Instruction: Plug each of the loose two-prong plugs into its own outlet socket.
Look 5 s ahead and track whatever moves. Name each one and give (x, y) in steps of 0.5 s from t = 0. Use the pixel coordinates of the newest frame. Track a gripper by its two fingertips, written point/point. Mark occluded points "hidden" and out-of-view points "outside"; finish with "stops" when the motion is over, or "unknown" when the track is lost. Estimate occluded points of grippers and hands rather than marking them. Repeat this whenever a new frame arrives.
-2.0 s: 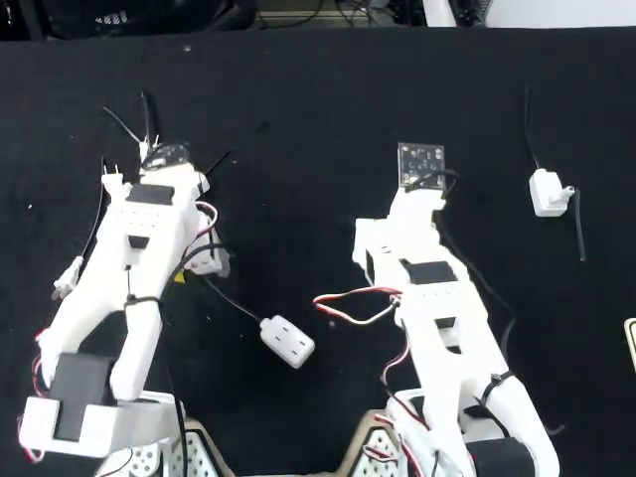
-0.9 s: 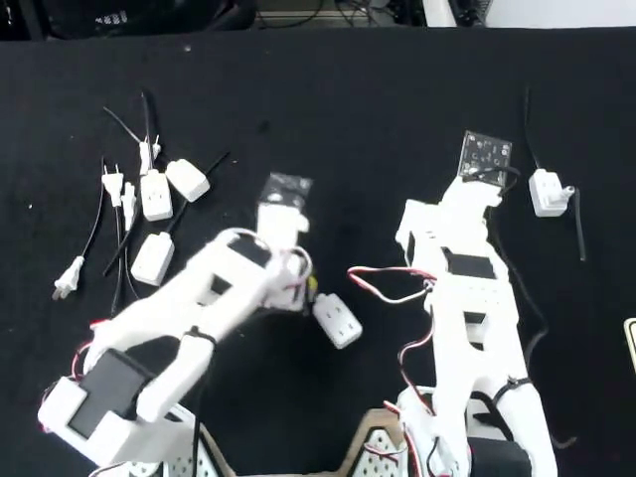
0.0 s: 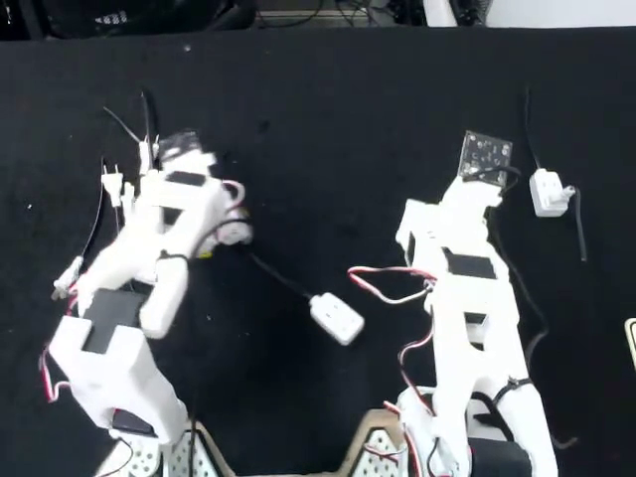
white outlet socket with black cord: (336, 318) (334, 314) (334, 313) (334, 313) (325, 312) (314, 306) stops
left gripper: (244, 235)/(205, 256) (213, 284)/(170, 294) (194, 264)/(148, 273) (195, 282)/(151, 290) (162, 285)/(126, 300) (144, 284)/(111, 302) (103, 273)/(67, 289) (85, 271)/(50, 290) (87, 276)/(56, 290) (65, 264)/(47, 271) (93, 251)/(75, 255)
right gripper: (422, 227)/(459, 227) (422, 227)/(459, 227) (420, 231)/(454, 230) (376, 284)/(397, 265) (346, 314)/(358, 290) (334, 299)/(348, 277) (336, 274)/(357, 255) (337, 269)/(360, 252) (337, 269)/(360, 252) (337, 270)/(360, 253) (354, 270)/(380, 255)

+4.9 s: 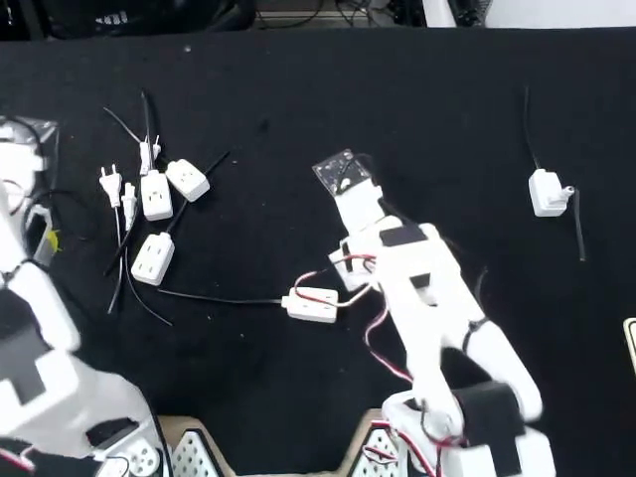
white two-prong plug with black cord: hidden hidden hidden (316, 275) (316, 275) (316, 275) hidden hidden hidden (326, 246) hidden
left gripper: (57, 246)/(39, 252) (192, 262)/(175, 262) (327, 278)/(311, 272) (291, 258)/(263, 252) (216, 257)/(187, 258) (199, 258)/(171, 260) (199, 258)/(171, 260) (177, 253)/(151, 259) (175, 253)/(149, 259) (177, 251)/(150, 258) (196, 244)/(159, 253)
right gripper: (338, 271)/(362, 254) (398, 265)/(432, 255) (458, 258)/(502, 256) (413, 260)/(451, 250) (340, 287)/(356, 261) (320, 290)/(326, 264) (321, 284)/(322, 265) (322, 283)/(322, 266) (321, 267)/(326, 251) (315, 262)/(325, 248) (292, 303)/(302, 288)

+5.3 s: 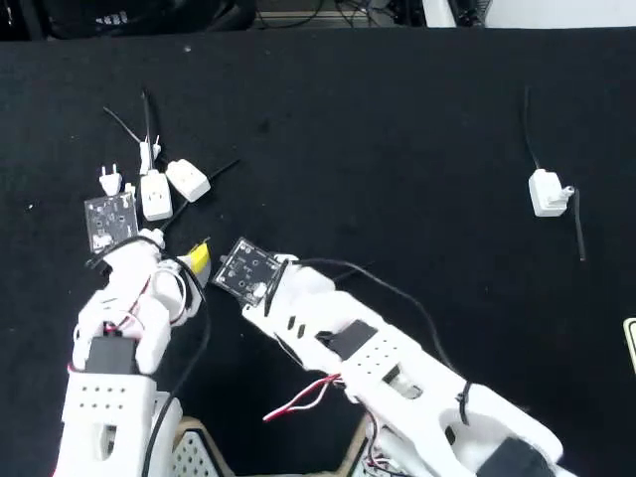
left gripper: (208, 241)/(165, 250) (217, 241)/(169, 253) (230, 248)/(182, 252) (230, 251)/(183, 255) (214, 250)/(170, 254) (207, 256)/(170, 261) (210, 263)/(182, 269) (212, 274)/(189, 281) (215, 280)/(194, 287) (220, 279)/(200, 285) (220, 272)/(199, 274)
right gripper: (278, 327)/(288, 312) (272, 333)/(282, 318) (275, 337)/(285, 322) (275, 338)/(285, 323) (283, 326)/(294, 312) (291, 334)/(302, 320) (302, 331)/(313, 316) (313, 313)/(325, 299) (321, 305)/(333, 291) (329, 302)/(342, 288) (332, 304)/(345, 291)

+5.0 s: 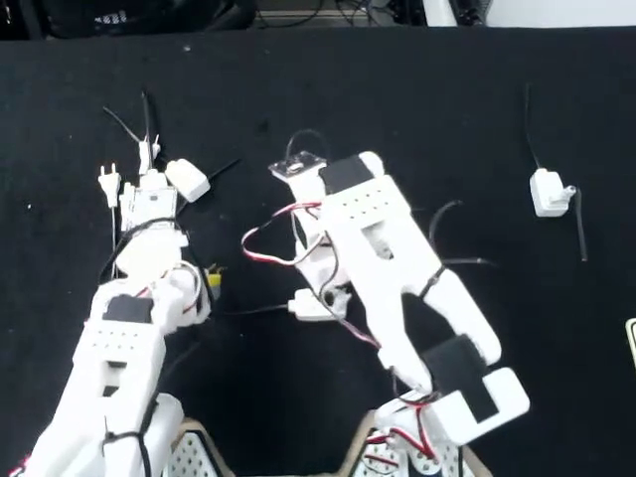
right gripper: (332, 304)/(345, 291) (333, 305)/(346, 292) (333, 293)/(347, 282) (339, 293)/(353, 282) (333, 293)/(347, 282) stops

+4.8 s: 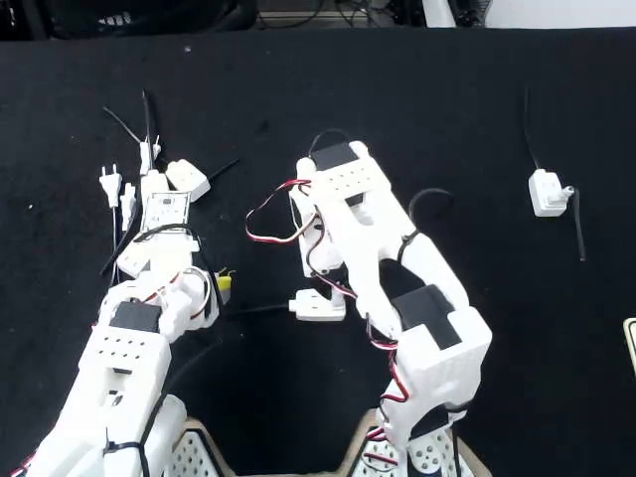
white outlet socket with black cord: (319, 306) (317, 303) (314, 299) (312, 296) (312, 294) (312, 294) (328, 279) (409, 204) (445, 193) (469, 199) (490, 202)
left gripper: (230, 275)/(209, 276) (230, 275)/(209, 276) (230, 275)/(209, 276) (230, 275)/(209, 276) (225, 274)/(204, 275) (205, 269)/(185, 271) stops
right gripper: (331, 295)/(345, 284) (328, 294)/(343, 282) (325, 293)/(342, 281) (321, 289)/(342, 277) (315, 283)/(339, 268) (309, 306)/(314, 274) (326, 293)/(330, 266) (397, 211)/(422, 200) (431, 196)/(460, 192) (456, 198)/(484, 198) (478, 200)/(506, 202)

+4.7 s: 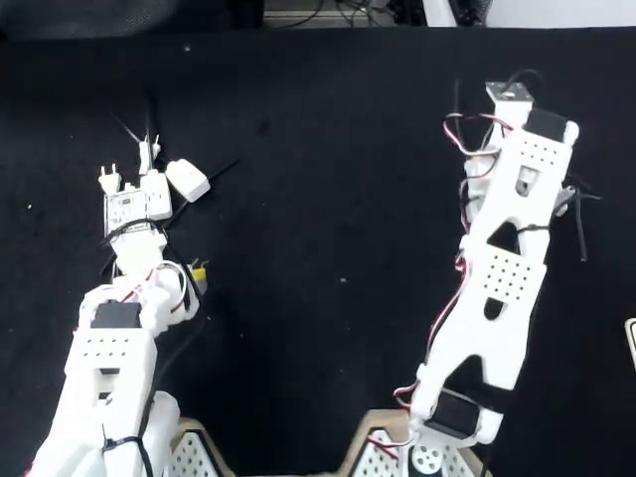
white outlet socket with black cord: (479, 201) (498, 202) (500, 200) (504, 202) stops
white outlet socket with black cord: hidden hidden hidden hidden hidden hidden hidden (145, 253) (145, 253) (145, 253) (165, 264)
left gripper: (204, 267)/(184, 269) (204, 262)/(184, 265) (204, 261)/(184, 264) (204, 261)/(184, 264) (204, 261)/(184, 264) (204, 261)/(184, 264) (183, 243)/(163, 247) (149, 213)/(127, 219) (152, 259)/(121, 251) (159, 264)/(127, 252) (180, 268)/(153, 257)
right gripper: (466, 199)/(494, 201) (486, 200)/(514, 203) (486, 200)/(518, 203) (484, 161)/(519, 164) (455, 146)/(495, 147) (380, 218)/(418, 208) (340, 266)/(374, 250) (328, 282)/(359, 264) stops

